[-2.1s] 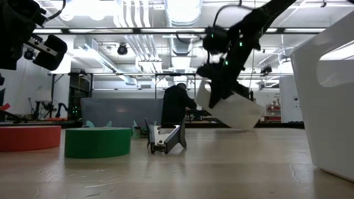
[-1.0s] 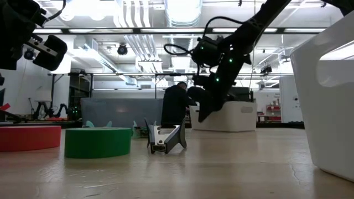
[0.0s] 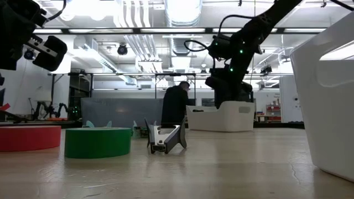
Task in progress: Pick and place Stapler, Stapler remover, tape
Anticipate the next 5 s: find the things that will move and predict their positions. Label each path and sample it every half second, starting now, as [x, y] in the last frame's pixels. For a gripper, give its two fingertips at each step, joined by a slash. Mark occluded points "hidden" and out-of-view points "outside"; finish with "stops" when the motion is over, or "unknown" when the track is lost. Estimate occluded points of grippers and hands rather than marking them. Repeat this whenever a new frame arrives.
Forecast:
white bin with notched side: [220, 116] [220, 116] [220, 116] [219, 114] [217, 111] [217, 109] [219, 107] [228, 110] [231, 113] [230, 115] [229, 116]
robot's right gripper: [219, 110]/[224, 109] [219, 107]/[222, 107] [224, 108]/[230, 108] [228, 112]/[229, 112] [222, 100]/[222, 100] [213, 87]/[213, 87] [214, 87]/[214, 87] [224, 98]/[224, 98] [225, 102]/[225, 102] [222, 103]/[222, 103] [215, 89]/[217, 89]

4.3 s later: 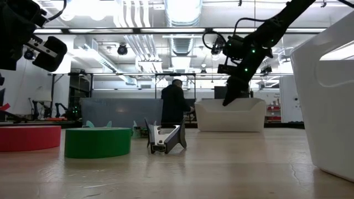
robot's right gripper: [224, 106]/[224, 106] [219, 100]/[221, 99] [213, 73]/[215, 76] [206, 54]/[208, 62] [177, 39]/[178, 52] [185, 50]/[185, 65] [233, 27]/[229, 52] [225, 17]/[225, 43] [205, 31]/[206, 49] [215, 66]/[216, 76] [254, 104]/[251, 102]

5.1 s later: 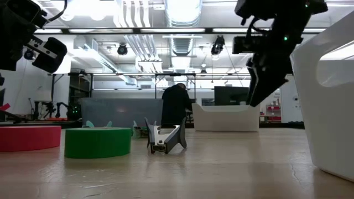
small green stapler: [150, 132] [150, 132] [150, 132] [150, 132] [150, 132] [150, 132] [150, 132] [150, 132] [150, 132] [151, 131] [157, 126]
robot's right gripper: [254, 105]/[251, 101] [253, 89]/[253, 86] [243, 71]/[244, 70] [233, 66]/[233, 68] [204, 79]/[203, 83] [166, 104]/[173, 112] [152, 124]/[162, 126] [149, 127]/[159, 129] [150, 129]/[160, 131] [154, 132]/[160, 133] [156, 132]/[158, 132]

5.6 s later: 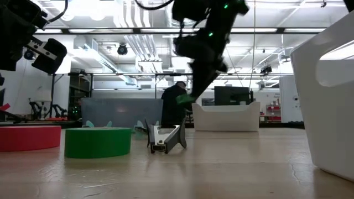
small green stapler: [186, 99] [223, 104] hidden hidden hidden hidden hidden hidden hidden hidden hidden
black staple remover: [165, 137] [165, 137] [165, 137] [165, 137] [165, 137] [165, 137] [165, 136] [165, 134] [166, 117] [185, 75] hidden
robot's right gripper: [197, 97]/[197, 97] [229, 99]/[230, 99] [236, 107]/[239, 105] [210, 91]/[214, 92] [196, 74]/[188, 75] [198, 116]/[183, 110] [187, 140]/[175, 133] [178, 132]/[177, 132] [171, 112]/[171, 112] [210, 48]/[210, 48] outside

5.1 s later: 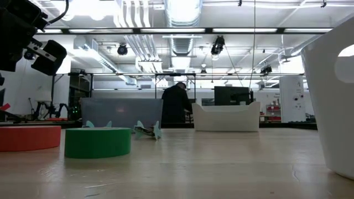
robot's left gripper: outside outside outside outside outside outside outside outside outside outside [71, 38]/[69, 36]
robot's right gripper: outside outside outside outside [217, 22]/[216, 23] [257, 10]/[257, 10] [278, 15]/[278, 15] [288, 29]/[288, 29] [286, 54]/[286, 54] [286, 57]/[286, 57] [286, 57]/[286, 57]

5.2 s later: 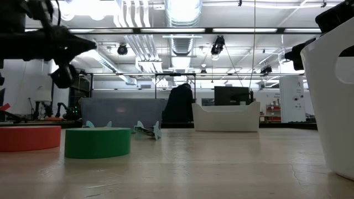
red tape roll: [26, 138] [26, 138] [26, 138] [26, 138] [26, 138] [25, 138] [30, 134] [51, 118] [97, 87] [134, 81] [138, 103]
robot's left gripper: [97, 52]/[97, 50] [100, 43]/[100, 41] [95, 48]/[95, 47] [82, 74]/[82, 70] [45, 127]/[39, 124] [45, 138]/[39, 138] [47, 139]/[43, 139] [64, 127]/[62, 127] [114, 71]/[115, 72] [137, 77]/[139, 78] [139, 101]/[141, 102]

